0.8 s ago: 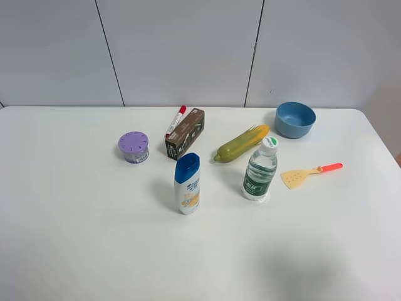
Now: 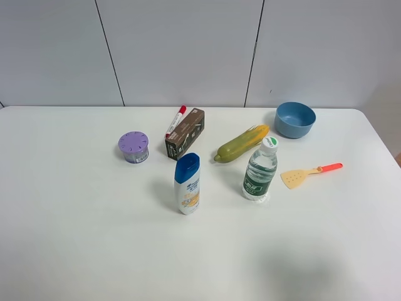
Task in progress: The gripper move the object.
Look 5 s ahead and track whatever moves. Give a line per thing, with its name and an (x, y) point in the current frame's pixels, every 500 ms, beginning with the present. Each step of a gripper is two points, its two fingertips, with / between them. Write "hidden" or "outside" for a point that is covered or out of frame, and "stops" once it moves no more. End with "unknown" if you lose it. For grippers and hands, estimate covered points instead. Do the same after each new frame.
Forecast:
long brown cardboard box: (185, 134) (185, 134) (185, 134) (185, 134) (185, 134) (185, 134) (185, 134) (185, 134) (180, 126) (153, 75) (85, 85)
black robot gripper: outside outside outside (78, 58)/(59, 51) (145, 90)/(126, 81) (200, 119)/(179, 108) (202, 134)/(180, 125) (200, 139)/(180, 130) (192, 132)/(174, 124) (164, 80)/(145, 72) (101, 87)/(79, 81)

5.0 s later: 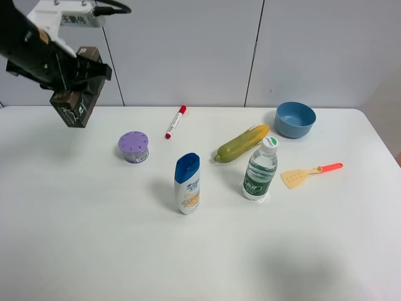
long brown cardboard box: (78, 87) (81, 160) (85, 183) (93, 194) (99, 198) stops
black robot gripper: (95, 90)/(73, 84) (95, 161)/(74, 156) (99, 185)/(78, 180) (105, 197)/(85, 192) (114, 202)/(91, 195) (111, 176)/(88, 175) outside outside outside outside outside

